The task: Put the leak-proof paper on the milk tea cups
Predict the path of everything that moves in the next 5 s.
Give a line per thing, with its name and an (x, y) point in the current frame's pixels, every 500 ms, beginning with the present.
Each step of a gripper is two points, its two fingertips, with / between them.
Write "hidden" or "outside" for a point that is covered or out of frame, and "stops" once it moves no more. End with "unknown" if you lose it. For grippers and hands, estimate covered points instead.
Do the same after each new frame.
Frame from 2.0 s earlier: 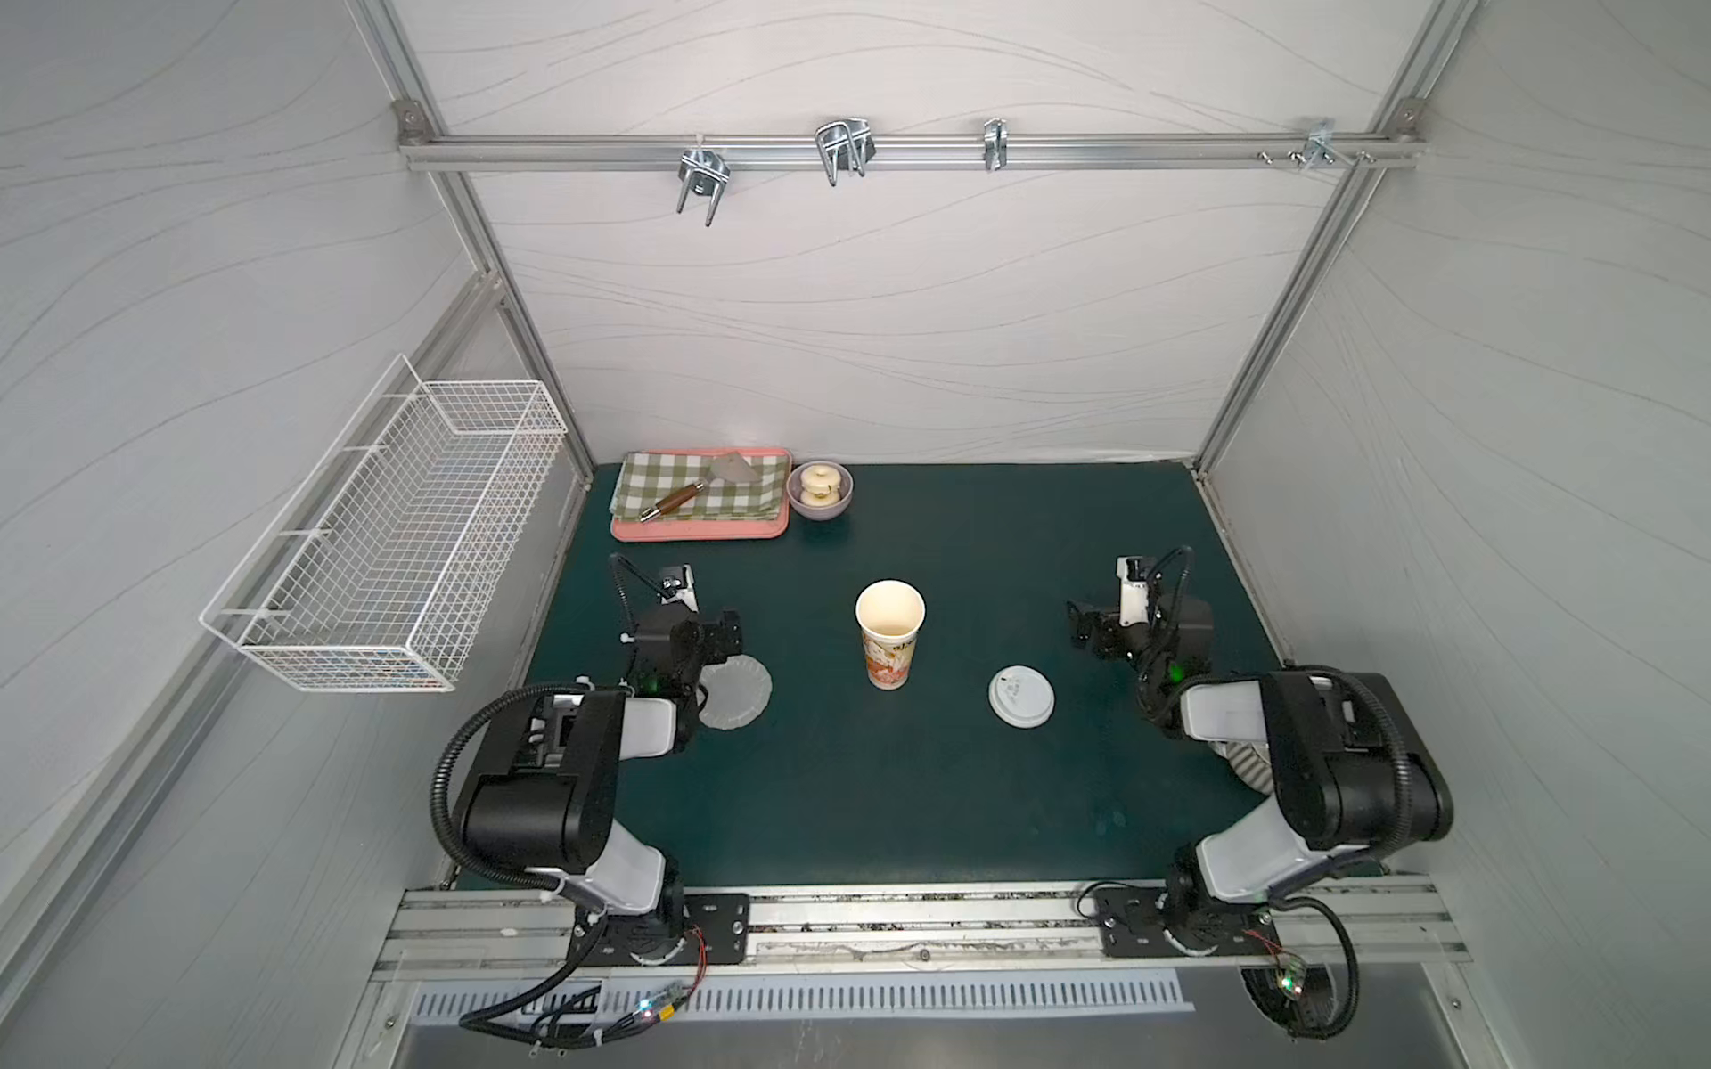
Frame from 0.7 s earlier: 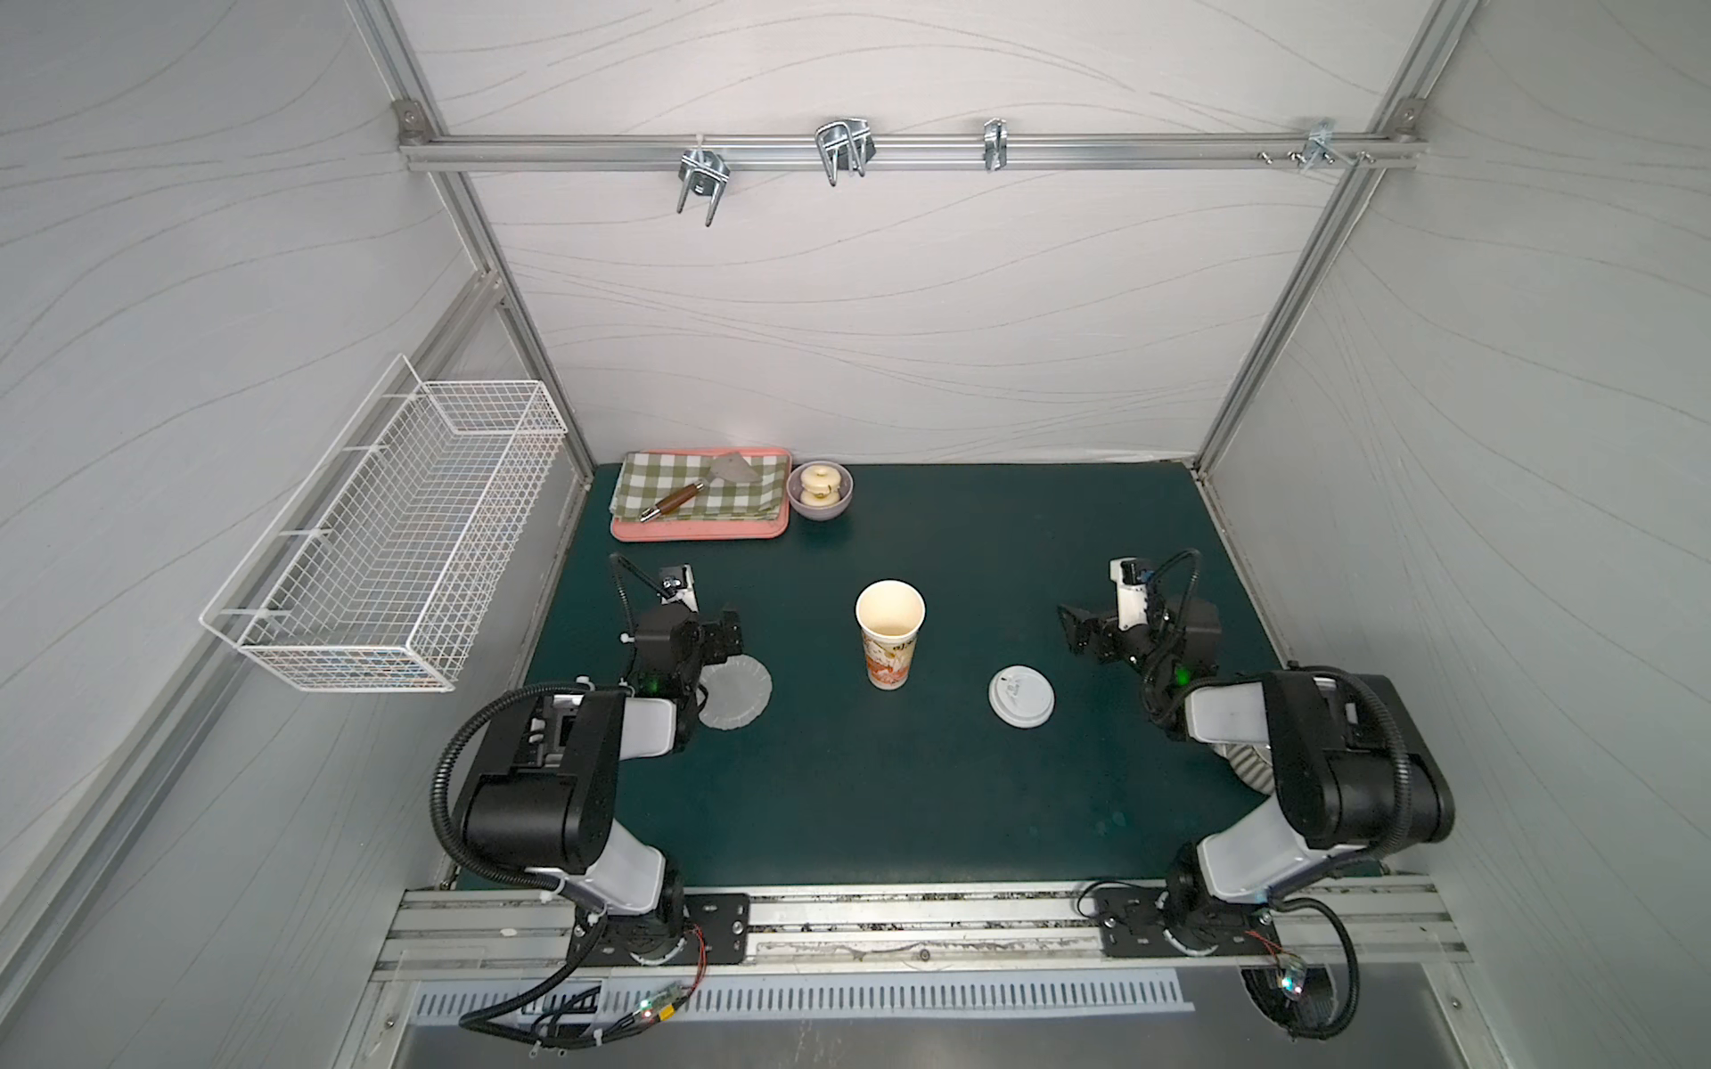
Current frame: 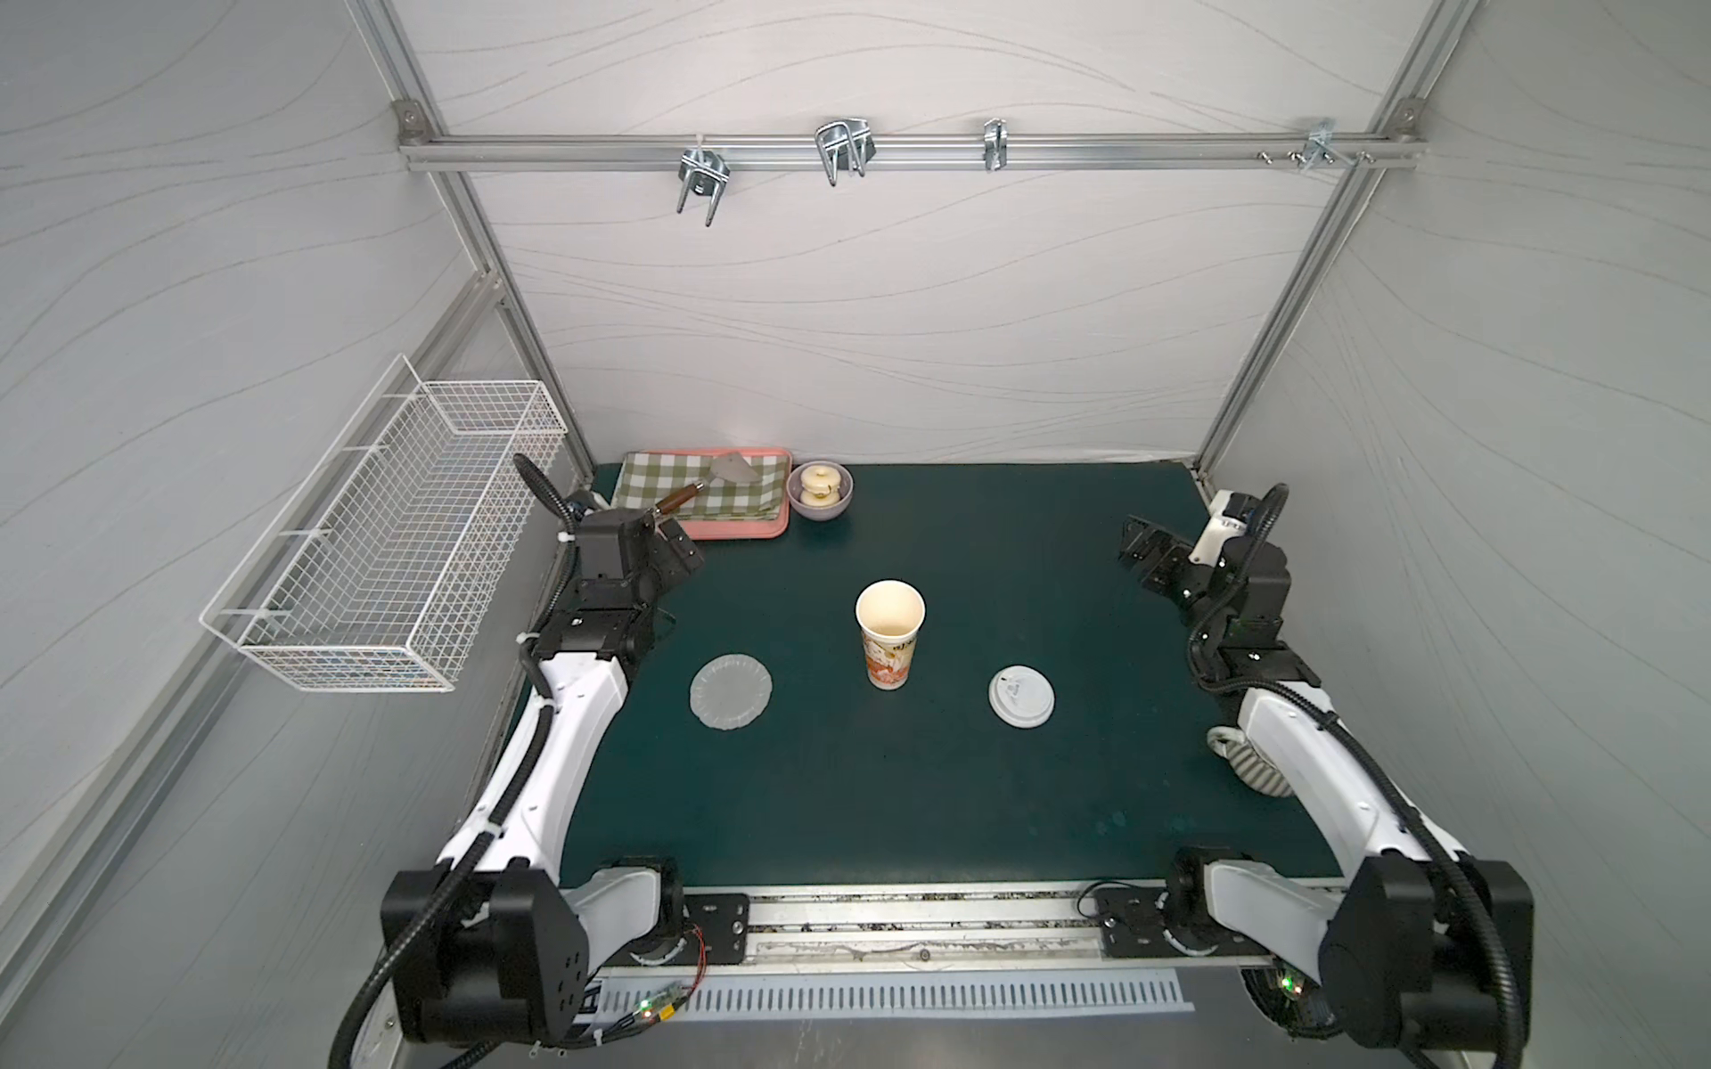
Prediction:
translucent round leak-proof paper: (730, 692) (730, 692) (730, 691) (732, 676) (739, 635) (826, 609) (897, 593) (896, 602) stops
left gripper: (692, 572)/(703, 556) (701, 688)/(712, 669) (711, 712)/(719, 697) (714, 694)/(719, 683) (724, 630)/(727, 622) (802, 607)/(803, 600) (866, 592)/(866, 587) (858, 604)/(858, 599) (847, 606)/(847, 601) stops
right gripper: (1120, 556)/(1128, 521) (1060, 571)/(1055, 537) (1043, 591)/(1032, 551) (1042, 594)/(1029, 557) (1041, 602)/(1024, 562) (1046, 609)/(1029, 567) stops

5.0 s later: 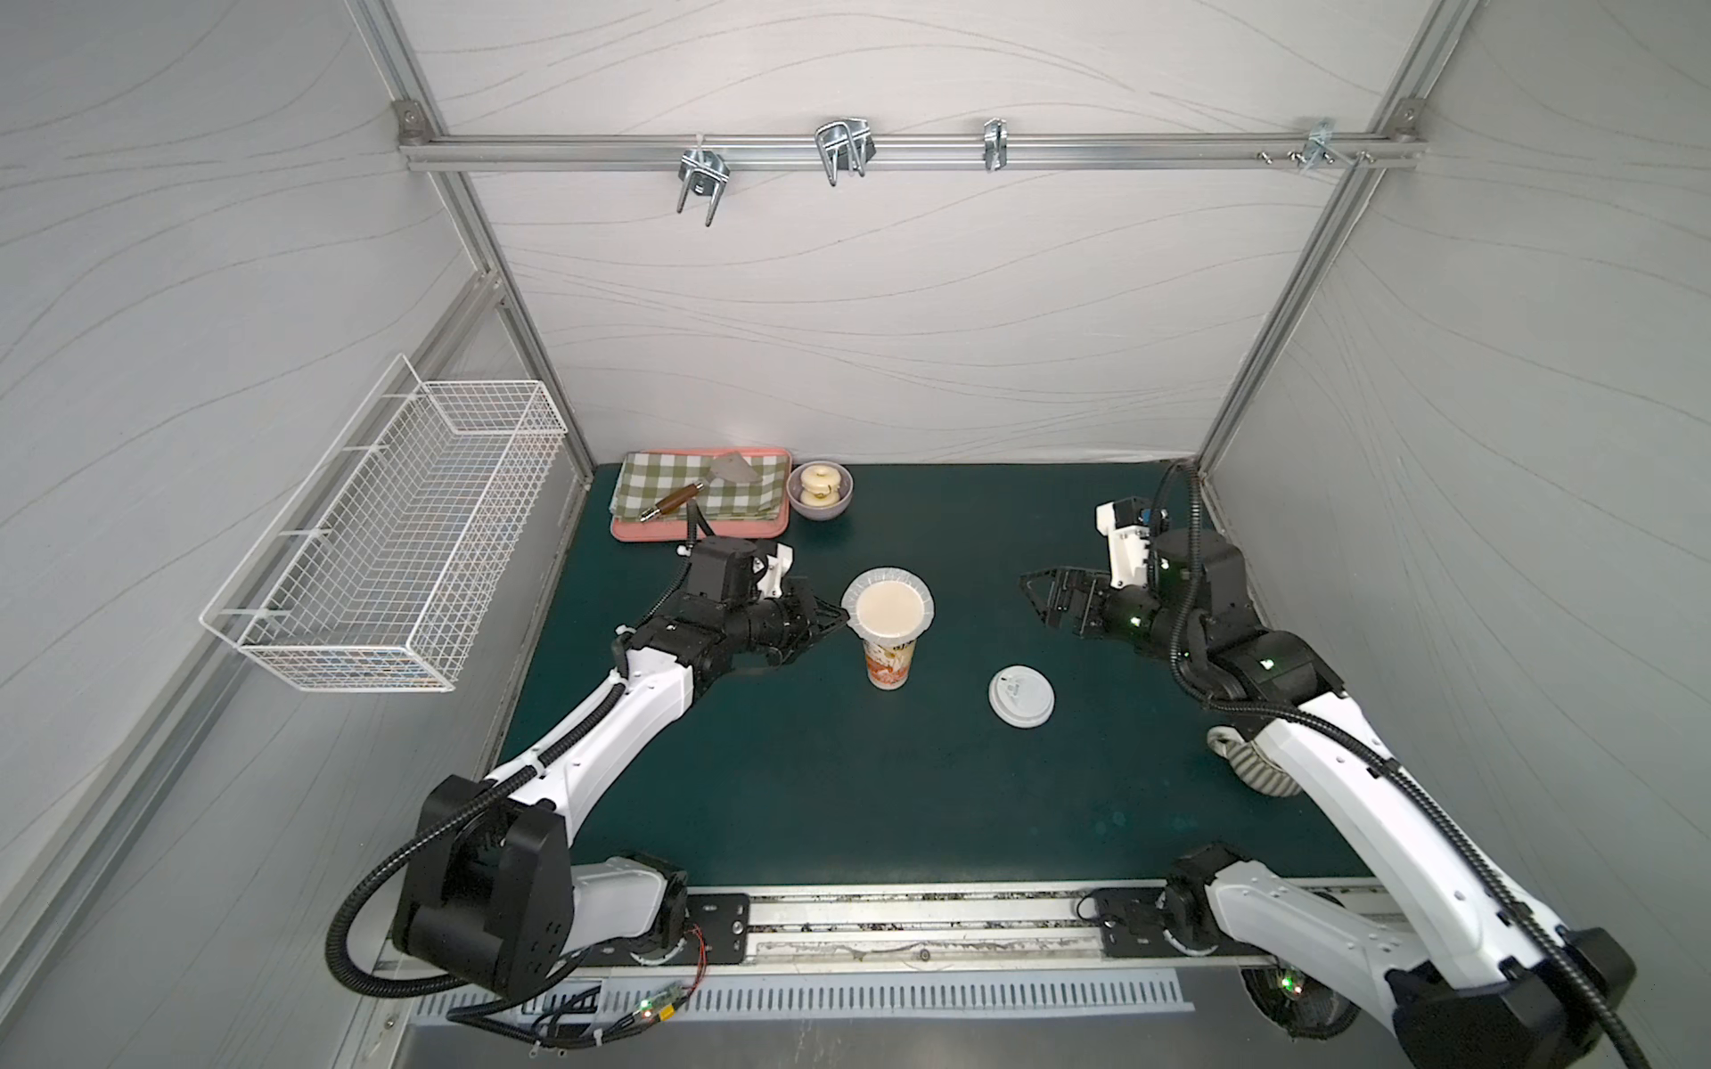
white plastic cup lid: (1021, 695) (1021, 695) (1021, 695) (1021, 694) (1019, 692) (1021, 688) (1021, 650) (978, 612) (921, 589) (892, 597) (888, 604)
left gripper: (847, 617)/(847, 612) (850, 620)/(850, 609) (838, 596)/(835, 581) (829, 578)/(824, 559) (829, 580)/(824, 561) (829, 580)/(824, 561) (827, 580)/(822, 561) (812, 580)/(807, 561) (796, 581)/(791, 563) stops
right gripper: (1045, 623)/(1021, 577) (1043, 633)/(1019, 591) (1020, 678)/(1008, 634) (1002, 712)/(1000, 667) (1000, 706)/(1000, 663) (1002, 703)/(1002, 659) (1006, 675)/(1002, 626) (969, 647)/(958, 596) (918, 628)/(898, 578) (887, 629)/(862, 584) (880, 636)/(855, 591)

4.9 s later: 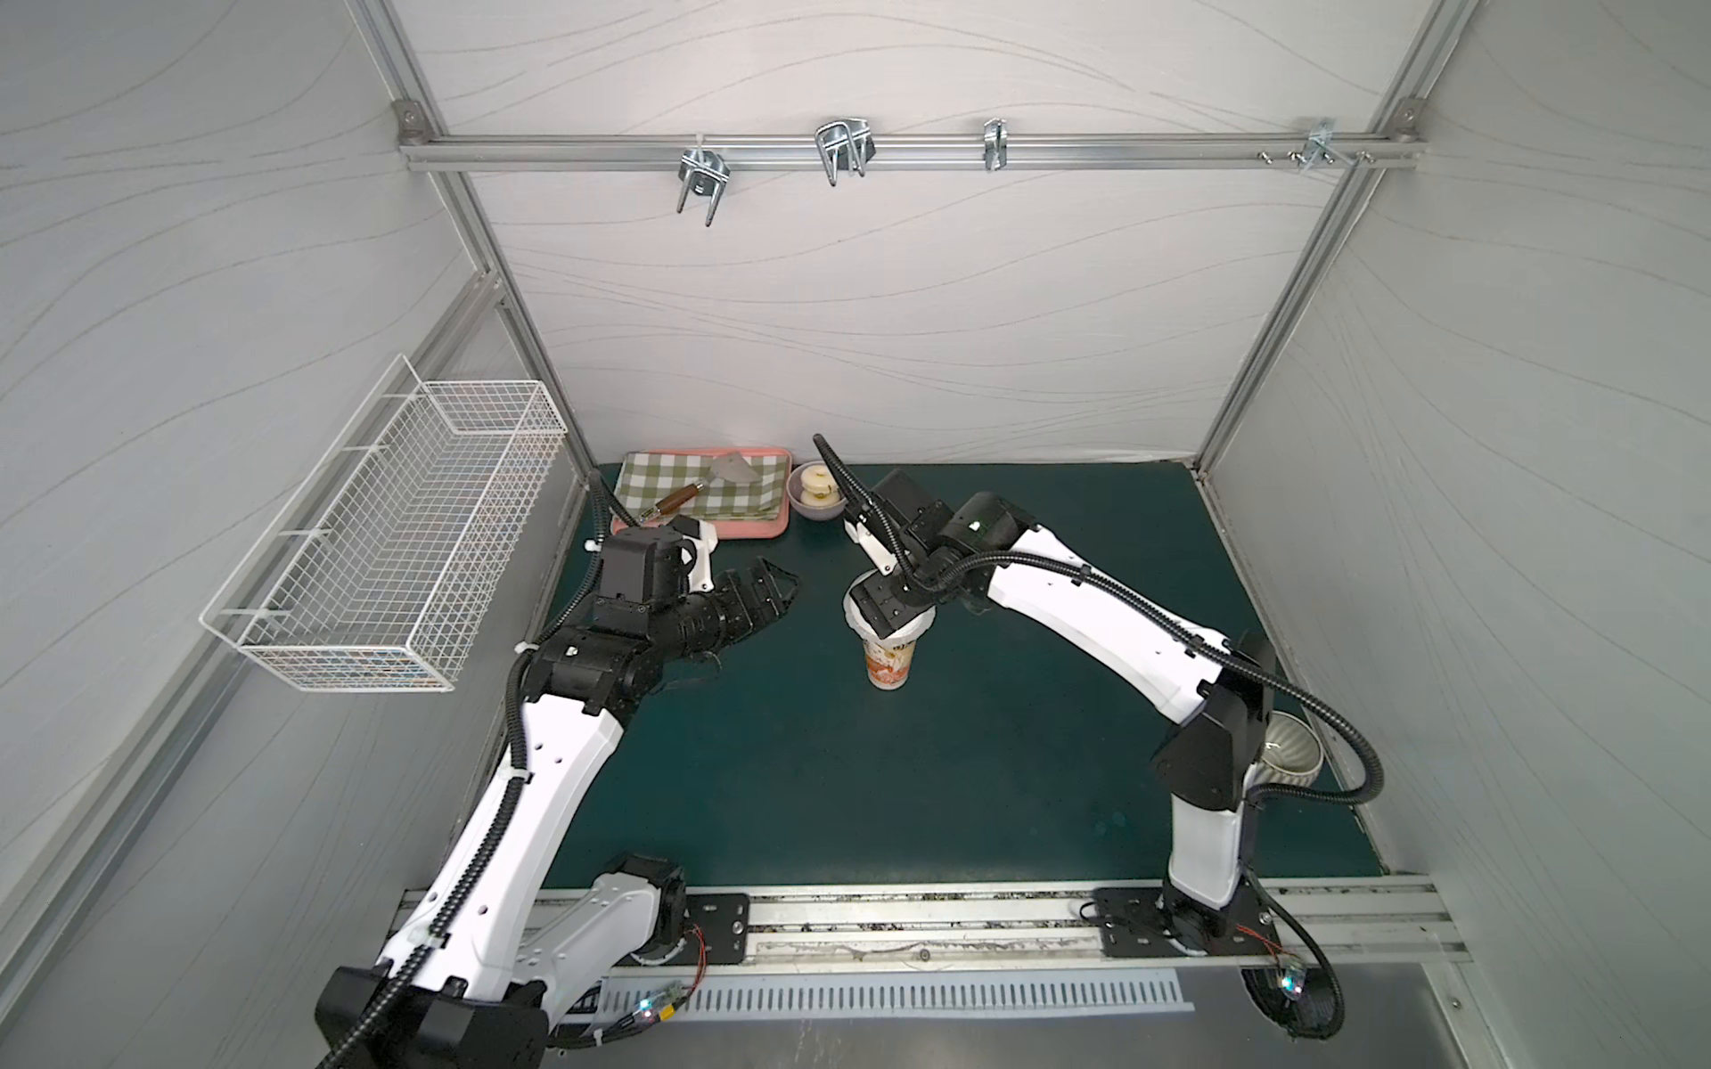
left gripper: (794, 591)/(791, 572) (794, 591)/(791, 572) (794, 591)/(791, 572) (794, 591)/(791, 572) (794, 591)/(791, 572) (794, 592)/(791, 573) (818, 621)/(819, 603) (850, 639)/(853, 624) (864, 639)/(865, 629) stops

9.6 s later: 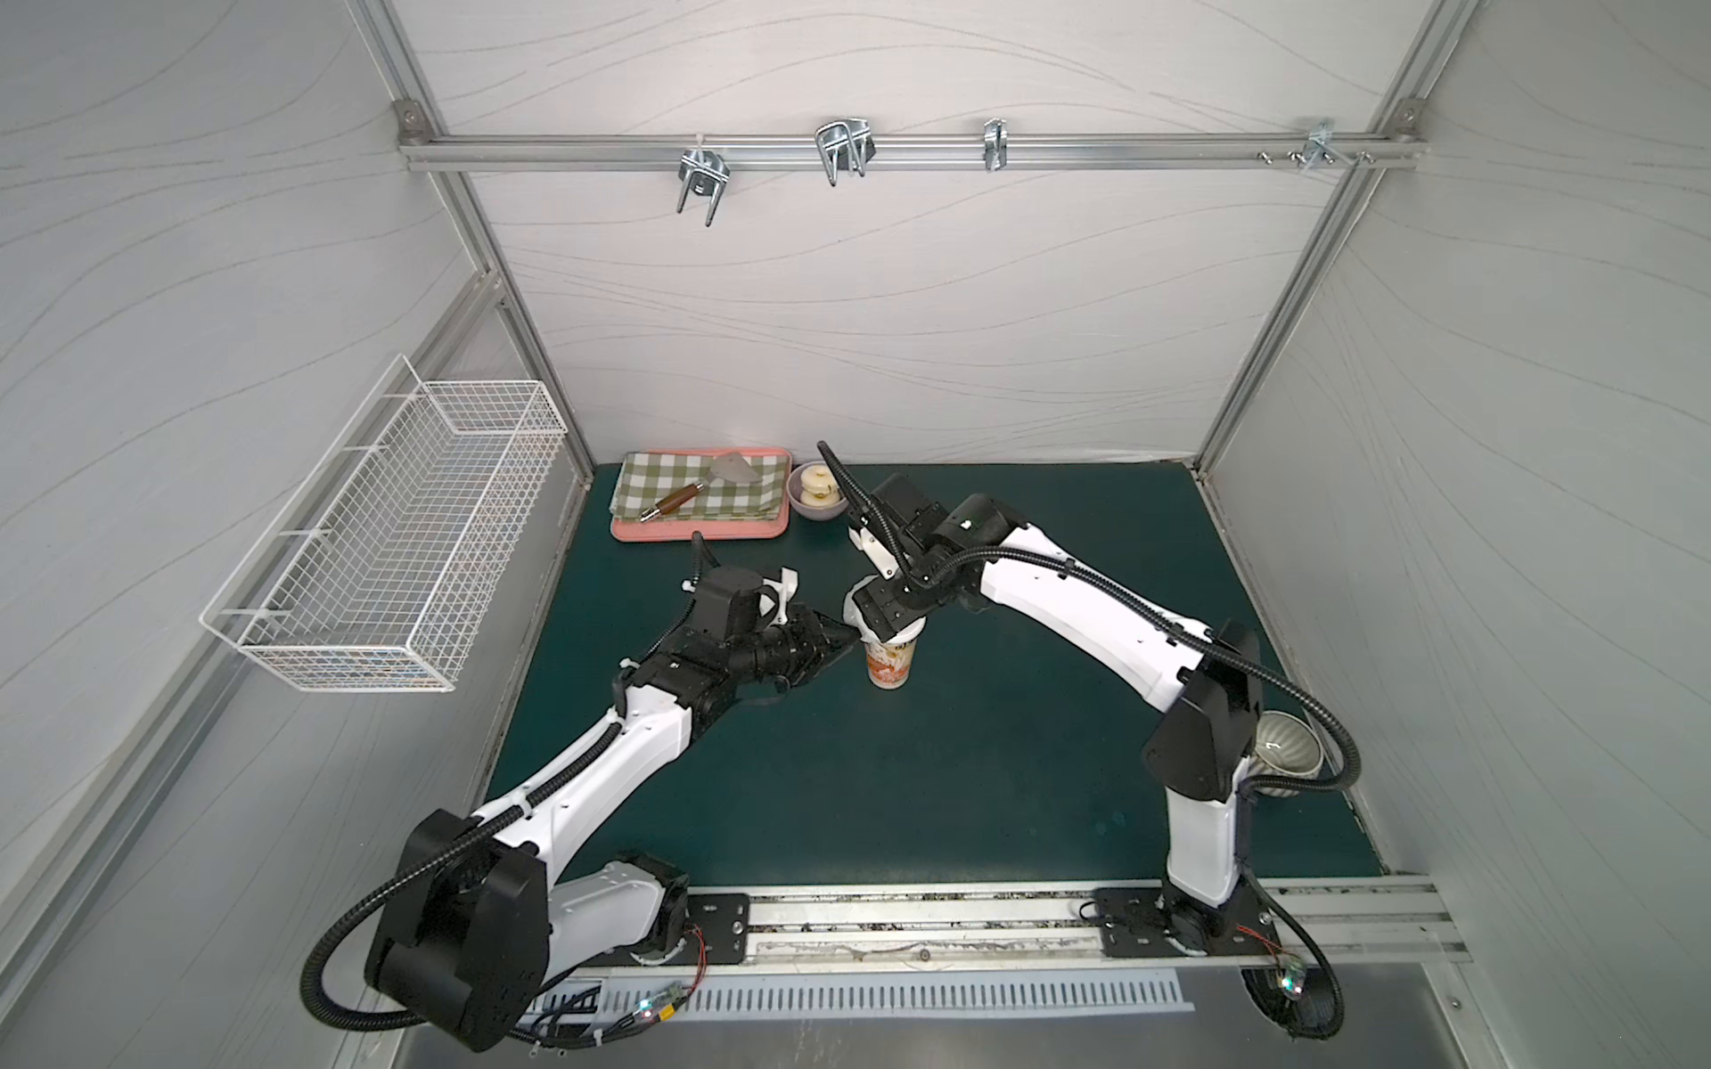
left gripper: (861, 636)/(858, 628) (855, 630)/(859, 614) (848, 624)/(860, 600) (842, 617)/(861, 585) (845, 615)/(867, 588) (845, 614)/(870, 588) (848, 612)/(877, 591) stops
right gripper: (882, 641)/(855, 596) (882, 641)/(855, 596) (882, 641)/(855, 596) (882, 641)/(855, 596) (882, 642)/(854, 595) (887, 640)/(860, 591) (918, 618)/(901, 580) (926, 593)/(917, 578) (919, 603)/(913, 594) stops

